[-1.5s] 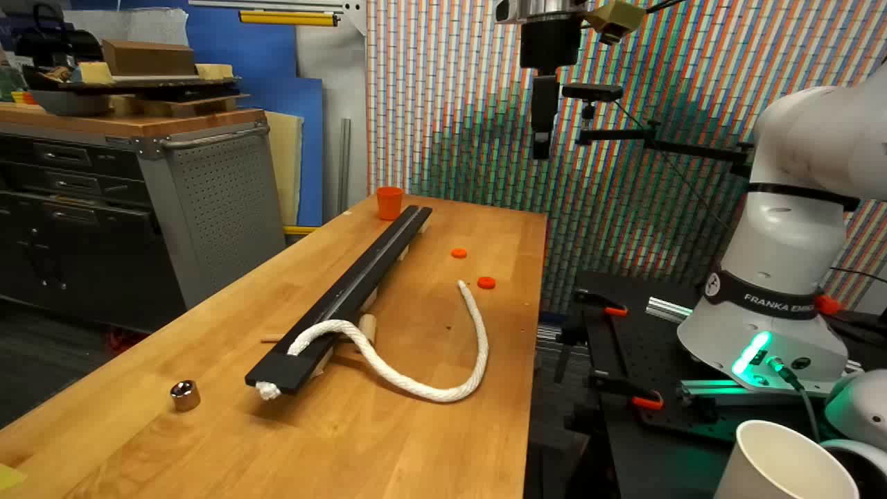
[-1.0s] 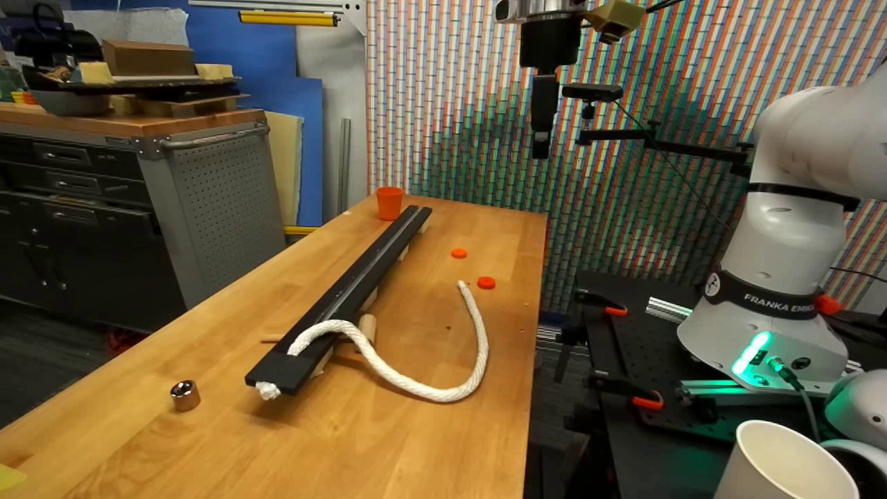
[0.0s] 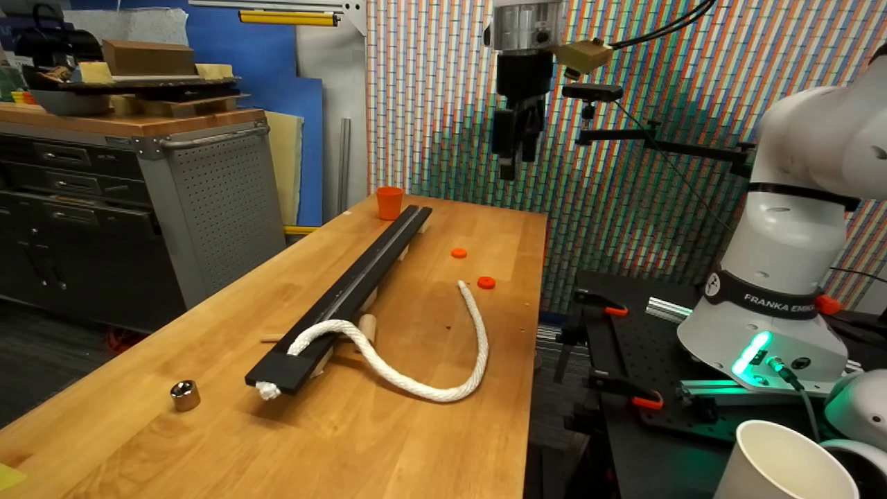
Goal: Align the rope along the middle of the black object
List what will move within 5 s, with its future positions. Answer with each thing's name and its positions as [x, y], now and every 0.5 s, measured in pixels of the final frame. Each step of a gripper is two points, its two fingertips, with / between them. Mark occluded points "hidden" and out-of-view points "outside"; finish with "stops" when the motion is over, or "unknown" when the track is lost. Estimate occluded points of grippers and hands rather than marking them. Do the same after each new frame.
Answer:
white rope: [403, 359] [403, 359] [403, 359] [403, 359] [403, 359] [403, 359] [403, 359] [402, 356] [396, 334] [389, 309] [381, 295]
gripper: [527, 161]/[508, 179] [513, 197]/[481, 219] [494, 237]/[456, 255] [475, 266]/[436, 279] [480, 276]/[441, 288] [476, 284]/[446, 293] [464, 292]/[457, 294] [463, 289]/[458, 291] [440, 241]/[436, 242] [424, 203]/[420, 204] [433, 185]/[429, 186]

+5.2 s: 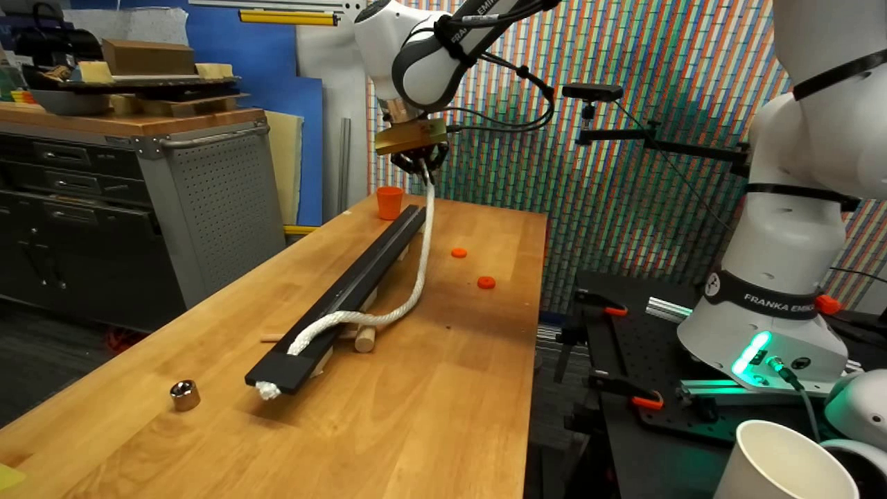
white rope: [377, 291] [377, 292] [372, 290] [364, 289] [359, 290] [356, 288] [351, 287] stops
gripper: [432, 182]/[428, 183] [432, 184]/[428, 185] [435, 189]/[431, 190] [431, 192]/[428, 193] [422, 193]/[418, 193] [424, 200]/[421, 200] [424, 197]/[421, 197] [425, 208]/[423, 207] stops

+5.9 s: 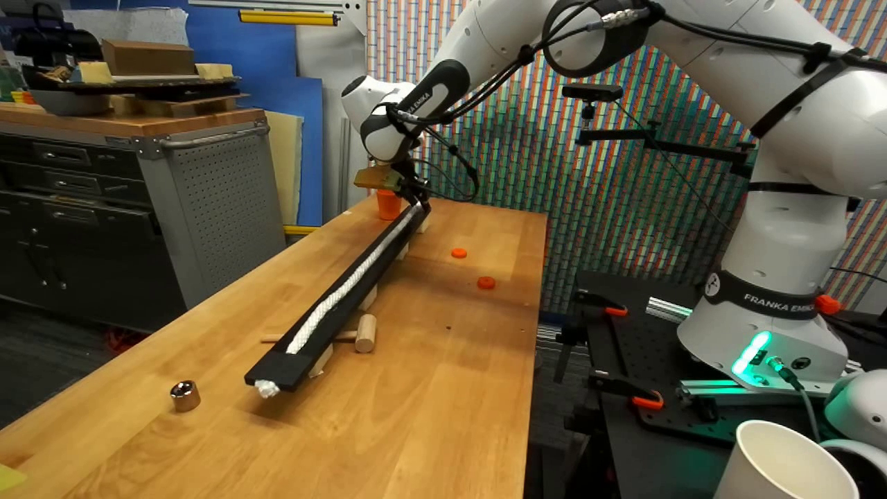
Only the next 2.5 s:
gripper: [427, 208]/[417, 206] [433, 205]/[409, 202] [428, 203]/[403, 199] [412, 190]/[384, 188] [391, 174]/[355, 176] [394, 171]/[356, 178]

